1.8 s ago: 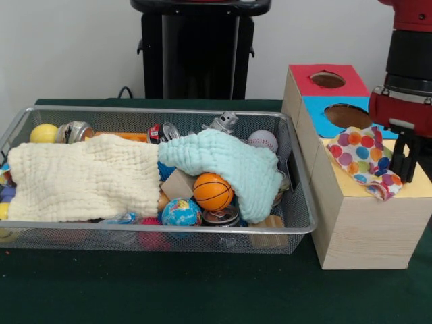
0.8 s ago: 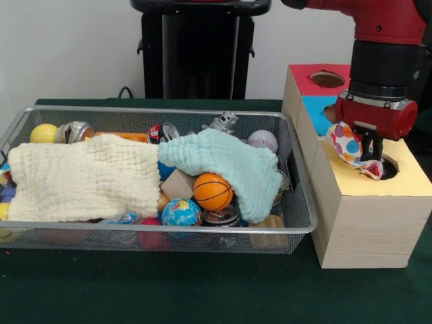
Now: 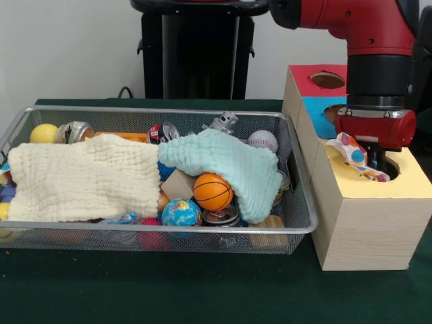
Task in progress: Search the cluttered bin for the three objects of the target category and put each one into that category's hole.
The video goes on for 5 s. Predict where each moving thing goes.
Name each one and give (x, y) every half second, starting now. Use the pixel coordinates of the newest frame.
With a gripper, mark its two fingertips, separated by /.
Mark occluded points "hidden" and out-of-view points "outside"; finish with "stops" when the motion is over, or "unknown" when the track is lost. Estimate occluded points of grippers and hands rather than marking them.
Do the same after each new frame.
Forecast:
gripper: (367, 190)/(367, 190) (372, 190)/(372, 190) (375, 188)/(375, 188) (372, 168)/(372, 168) (370, 94)/(370, 94) (379, 54)/(379, 54) (391, 69)/(391, 69) (371, 116)/(371, 116) (339, 144)/(339, 144) (351, 155)/(351, 155) (377, 158)/(377, 158)

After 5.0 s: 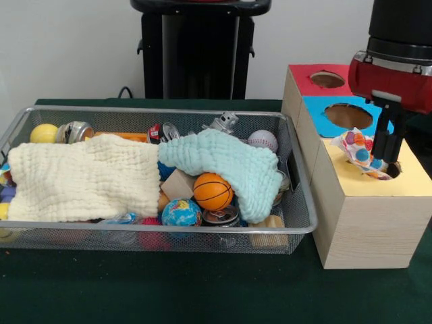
gripper: (377, 157)/(377, 157) (357, 171)/(357, 171) (317, 171)/(317, 171) (325, 155)/(325, 155) (325, 147)/(325, 147) (323, 152)/(323, 152) (325, 153)/(325, 153) (327, 153)/(327, 153) (332, 157)/(332, 157) (332, 154)/(332, 154) (361, 113)/(361, 113)

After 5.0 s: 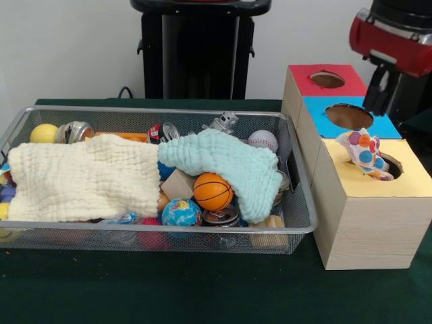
polka-dot cloth: (365, 153) (365, 153) (365, 153) (365, 155) (366, 156) (369, 160) (378, 163) (383, 166) (378, 169) (373, 171) (372, 169)
gripper: (361, 113)/(361, 113) (392, 105)/(392, 105) (379, 131)/(379, 131) (356, 141)/(356, 141) (347, 140)/(347, 140) (355, 155)/(355, 155) (369, 156)/(369, 156) (383, 160)/(383, 160) (365, 184)/(365, 184) (353, 177)/(353, 177) (359, 179)/(359, 179)

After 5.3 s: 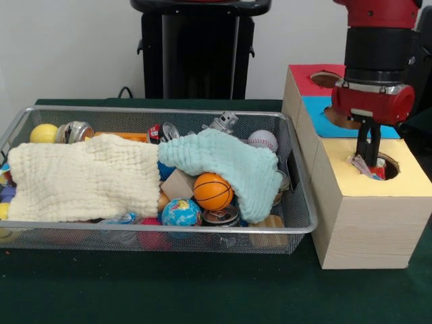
gripper: (360, 162)/(360, 162) (336, 119)/(336, 119) (306, 113)/(306, 113) (330, 136)/(330, 136) (362, 145)/(362, 145) (386, 161)/(386, 161) (387, 180)/(387, 180) stops

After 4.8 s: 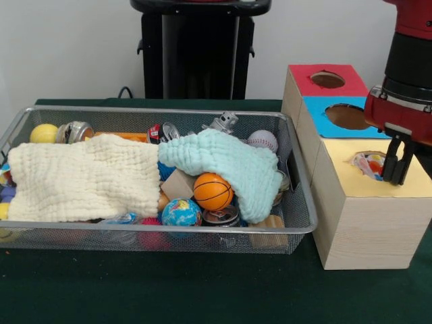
polka-dot cloth: (372, 166) (372, 166) (372, 166) (372, 166) (372, 166) (373, 168) (374, 170) hidden hidden (379, 172) (379, 170)
gripper: (386, 179)/(386, 179) (386, 177)/(386, 177) (392, 170)/(392, 170) (374, 174)/(374, 174) (348, 178)/(348, 178) (361, 170)/(361, 170) (371, 167)/(371, 167) (368, 187)/(368, 187) (370, 207)/(370, 207) (365, 178)/(365, 178) (326, 87)/(326, 87)

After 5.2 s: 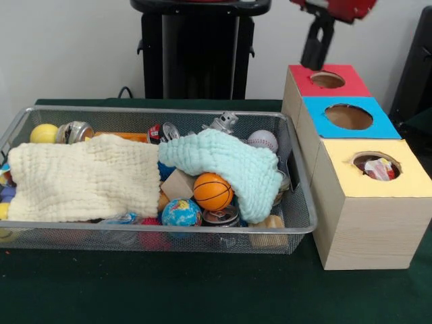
gripper: (317, 78)/(317, 78) (275, 40)/(275, 40) (301, 82)/(301, 82) (336, 137)/(336, 137) (305, 160)/(305, 160) (279, 173)/(279, 173) (285, 193)/(285, 193) (281, 209)/(281, 209) (275, 190)/(275, 190) (274, 156)/(274, 156) (264, 160)/(234, 150)

